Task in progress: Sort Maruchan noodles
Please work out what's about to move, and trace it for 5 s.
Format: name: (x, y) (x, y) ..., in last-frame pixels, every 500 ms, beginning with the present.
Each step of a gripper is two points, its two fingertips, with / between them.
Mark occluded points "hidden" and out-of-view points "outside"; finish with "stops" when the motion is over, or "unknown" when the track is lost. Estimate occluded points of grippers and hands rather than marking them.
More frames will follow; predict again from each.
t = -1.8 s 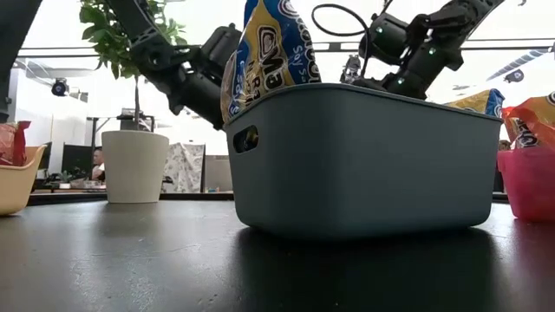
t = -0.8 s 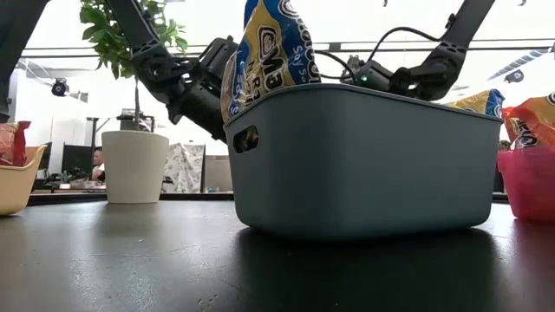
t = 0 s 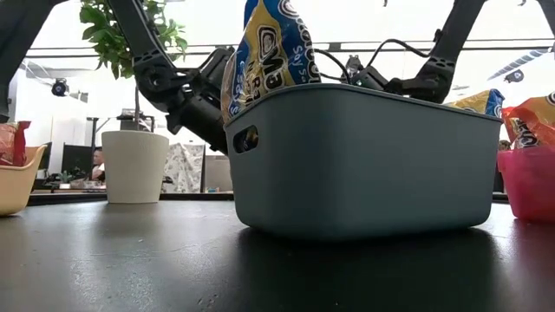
orange Maruchan noodle packet: hidden hidden hidden hidden hidden (395, 5) (506, 1) (543, 21) (552, 56) (553, 85) (553, 87)
left gripper: (264, 189)/(279, 184) (262, 192)/(276, 187) (264, 191)/(272, 187) (257, 134)/(262, 131) (252, 80)/(254, 78) (254, 46)/(256, 44) (259, 40)/(261, 38) (262, 37)/(263, 36) stops
right gripper: (324, 187)/(342, 191) (326, 189)/(335, 191) (326, 187)/(331, 189) (319, 138)/(324, 141) (322, 79)/(325, 83) (381, 1)/(384, 3) outside outside outside outside outside

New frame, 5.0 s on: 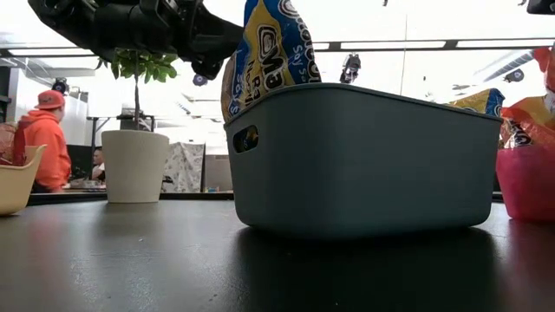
orange Maruchan noodle packet: (553, 87) (553, 92) (552, 98) stops
left gripper: (262, 35)/(264, 33) (262, 31)/(264, 29) (262, 28)/(264, 26) (217, 11)/(218, 8) (178, 15)/(178, 12) (141, 20)/(141, 17) (126, 53)/(125, 49) (123, 70)/(122, 66) (129, 73)/(128, 69) (135, 79)/(134, 74) (135, 79)/(134, 75)
right gripper: outside outside (515, 3)/(517, 0) (455, 7)/(456, 4) (411, 15)/(412, 11) (398, 34)/(398, 30) (401, 62)/(402, 58) (401, 77)/(402, 73) (398, 83)/(399, 80) (398, 90)/(399, 86) (399, 94)/(399, 90)

